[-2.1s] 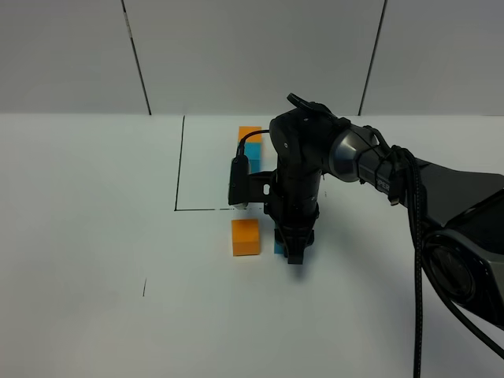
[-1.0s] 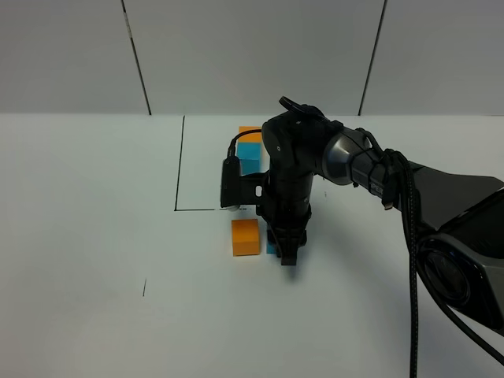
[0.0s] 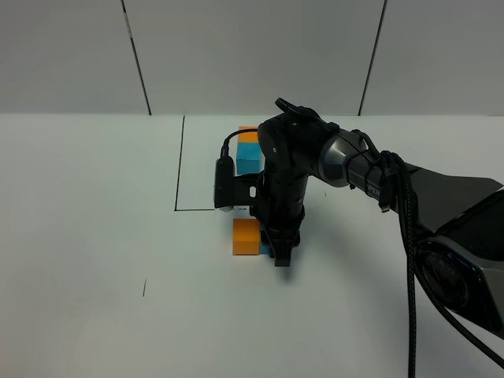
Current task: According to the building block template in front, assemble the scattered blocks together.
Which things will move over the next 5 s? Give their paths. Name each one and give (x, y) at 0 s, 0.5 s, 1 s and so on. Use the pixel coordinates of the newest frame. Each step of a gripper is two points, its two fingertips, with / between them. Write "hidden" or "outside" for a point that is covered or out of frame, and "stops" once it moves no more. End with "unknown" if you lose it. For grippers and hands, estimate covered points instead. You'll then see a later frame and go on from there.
black robot gripper: (280, 253)/(279, 232) (277, 254)/(277, 234) (273, 260)/(274, 232) (267, 272)/(271, 222) (269, 257)/(275, 208) (274, 236)/(283, 190) (316, 250)/(324, 205) (361, 237)/(365, 198) (436, 239)/(440, 203) outside outside

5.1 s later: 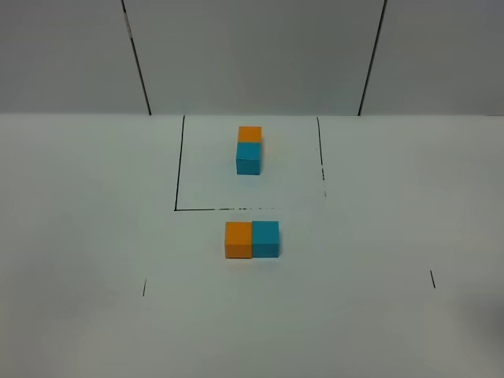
black robot gripper: outside outside (381, 216)/(368, 187) (301, 231)/(304, 197) (264, 253)/(266, 211) (263, 255)/(265, 211) (275, 260)/(273, 215) (263, 266)/(265, 219) (254, 273)/(258, 224) (252, 280)/(255, 229) (249, 281)/(253, 229)

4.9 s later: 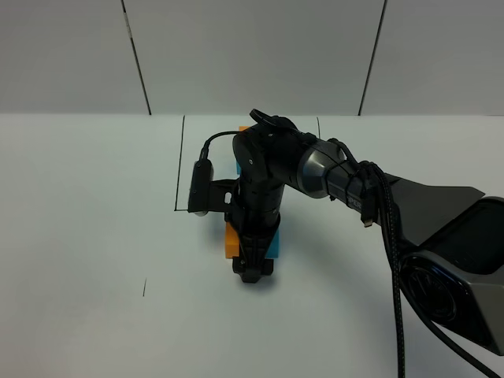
blue cube: (265, 239) (265, 239) (265, 239) (265, 240) (263, 248) (264, 246) (270, 251) (265, 249) (257, 245) (256, 250) (256, 256)
black robot gripper: (250, 281)/(253, 229) (248, 280)/(252, 228) (247, 279)/(251, 228) (247, 277)/(251, 228) (247, 262)/(248, 240) (241, 257)/(252, 238) (248, 252)/(271, 238) (248, 245)/(279, 241) (241, 241)/(273, 240) (240, 247)/(272, 245) (239, 253)/(272, 251)

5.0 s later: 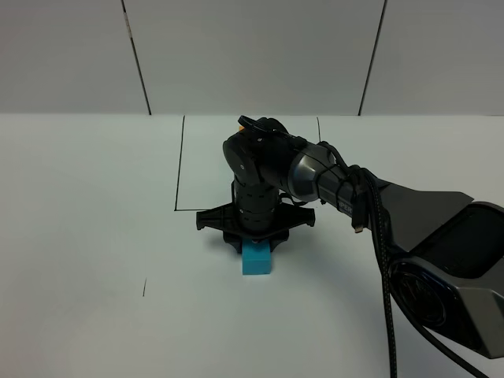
black robot gripper: (240, 253)/(272, 251) (228, 254)/(275, 251) (238, 236)/(297, 234) (280, 188)/(348, 192) (323, 140)/(398, 149) (350, 109)/(430, 122) outside outside outside outside outside

